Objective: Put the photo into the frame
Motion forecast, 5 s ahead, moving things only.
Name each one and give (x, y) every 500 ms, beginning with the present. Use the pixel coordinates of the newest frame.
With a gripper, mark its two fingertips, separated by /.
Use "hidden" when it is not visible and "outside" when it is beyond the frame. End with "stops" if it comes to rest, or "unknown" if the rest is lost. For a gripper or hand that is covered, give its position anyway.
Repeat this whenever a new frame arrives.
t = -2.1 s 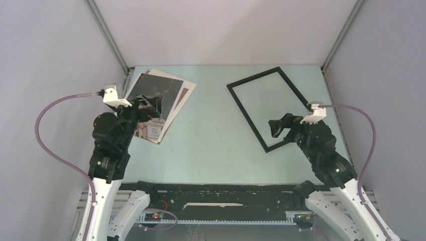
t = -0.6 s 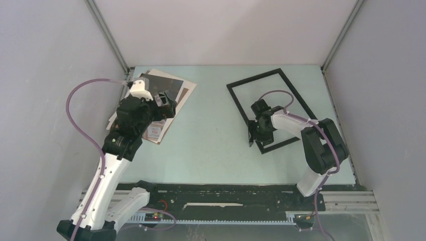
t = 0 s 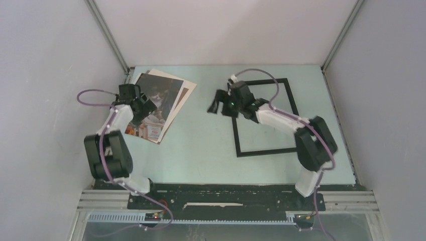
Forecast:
cat photo: (150, 107) (150, 107) (150, 107) (150, 107) (150, 107) (150, 107) (152, 108) (157, 110) (162, 113) stops
white mat with brown backing: (155, 105) (155, 105) (155, 105) (155, 105) (155, 105) (155, 105) (157, 106) (162, 108) (166, 111) stops
clear plastic sheet: (152, 107) (152, 107) (152, 107) (152, 107) (152, 107) (152, 107) (154, 107) (158, 110) (162, 112) stops
robot's left gripper: (142, 123)/(155, 111) (145, 122)/(155, 110) (161, 129)/(171, 115) (135, 95)/(150, 86) (123, 87)/(137, 79) (126, 88)/(137, 76) (126, 93)/(133, 80) (130, 94)/(134, 81) (137, 105)/(143, 91) (145, 120)/(155, 107) (147, 132)/(158, 119)
robot's right gripper: (209, 112)/(222, 115) (187, 111)/(197, 115) (184, 111)/(194, 115) (189, 112)/(197, 116) (192, 114)/(199, 119) (192, 113)/(198, 118) (191, 113)/(198, 117) (191, 112)/(197, 117) (192, 109)/(200, 115) (193, 116)/(200, 122) (190, 123)/(198, 129)

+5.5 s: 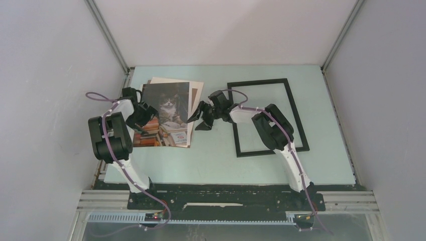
clear plastic sheet: (164, 113) (164, 113) (164, 113) (169, 111) (198, 110) (221, 123) (227, 124) (229, 122) (231, 123) stops
robot's left gripper: (148, 133)/(159, 120) (148, 133)/(158, 120) (148, 133)/(158, 120) (149, 132)/(161, 120) (163, 115)/(176, 105) (191, 130)/(203, 122) (191, 150)/(199, 139) (200, 150)/(204, 138) (206, 136)/(205, 126) (207, 130)/(206, 125) (206, 126)/(206, 126)
robot's right gripper: (188, 122)/(195, 129) (188, 119)/(192, 125) (180, 116)/(183, 122) (185, 121)/(185, 121) (221, 113)/(221, 113) (251, 134)/(251, 134) (255, 133)/(255, 133) (254, 126)/(254, 126) (255, 128)/(255, 128) (258, 132)/(258, 132) (259, 136)/(259, 137)

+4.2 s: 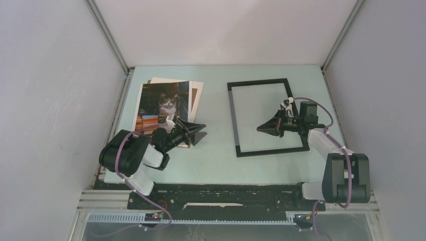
black picture frame: (265, 116) (265, 116) (265, 116) (265, 116) (262, 116) (253, 119) stops
clear plastic sheet: (232, 124) (232, 124) (232, 125) (232, 126) (232, 125) (232, 125) (239, 120) (242, 118) (240, 117) stops
robot's left gripper: (206, 131)/(205, 124) (207, 128)/(207, 124) (205, 126)/(205, 126) (204, 129)/(204, 129) (204, 126)/(204, 126) (203, 125)/(203, 125) (209, 120)/(209, 120) (220, 110)/(220, 110) (221, 108)/(221, 108) (214, 105)/(214, 105) (211, 110)/(211, 110)
robot's right gripper: (257, 128)/(257, 128) (258, 134)/(258, 134) (263, 133)/(268, 138) (289, 119)/(300, 126) (296, 129)/(302, 135) (280, 142)/(285, 145) (272, 128)/(282, 135) (281, 129)/(288, 135) (281, 127)/(285, 132) (269, 128)/(274, 136) (258, 136)/(263, 144)

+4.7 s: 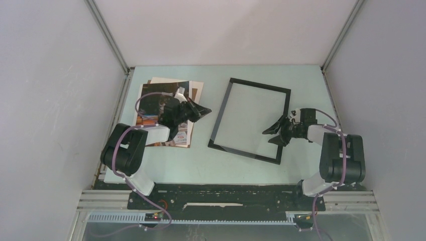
clear plastic sheet: (238, 118) (238, 119) (237, 120) (234, 124) (234, 125) (234, 124) (234, 123) (235, 122) (237, 122) (243, 118) (248, 113)
robot's left gripper: (211, 110)/(211, 110) (211, 111)/(211, 111) (209, 114)/(209, 114) (205, 122)/(205, 122) (205, 125)/(205, 125) (204, 124)/(204, 124) (205, 130)/(206, 128) (208, 120)/(211, 116) (211, 115)/(211, 115) (216, 110)/(216, 110) (224, 101)/(224, 101)
robot's right gripper: (263, 133)/(268, 140) (257, 138)/(262, 145) (255, 135)/(258, 142) (257, 137)/(260, 145) (258, 141)/(262, 149) (256, 138)/(258, 143) (256, 130)/(256, 130) (257, 133)/(257, 133) (259, 134)/(259, 134) (268, 131)/(271, 135) (279, 128)/(283, 134)

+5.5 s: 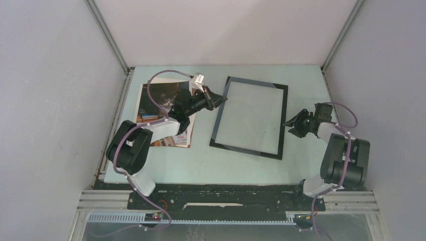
robot's left gripper: (227, 98)/(227, 98) (232, 99)/(232, 99) (233, 96)/(233, 96) (234, 95)/(234, 95) (236, 92)/(236, 92) (236, 94)/(236, 94) (236, 93)/(236, 93) (235, 99)/(236, 97) (231, 106)/(233, 105) (233, 105)/(234, 105) (238, 102)/(238, 101)

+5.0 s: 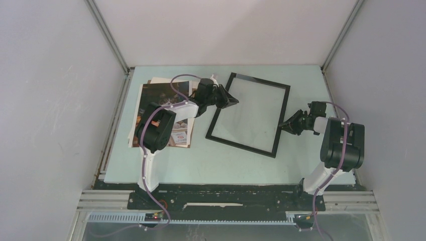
robot's left gripper: (238, 102)/(238, 101) (242, 98)/(242, 98) (244, 95)/(244, 95) (245, 96)/(245, 96) (247, 95)/(247, 95) (247, 94)/(247, 94) (249, 94)/(249, 94) (251, 94)/(251, 94) (250, 100)/(250, 100) (245, 99)/(245, 99) (242, 101)/(242, 101)

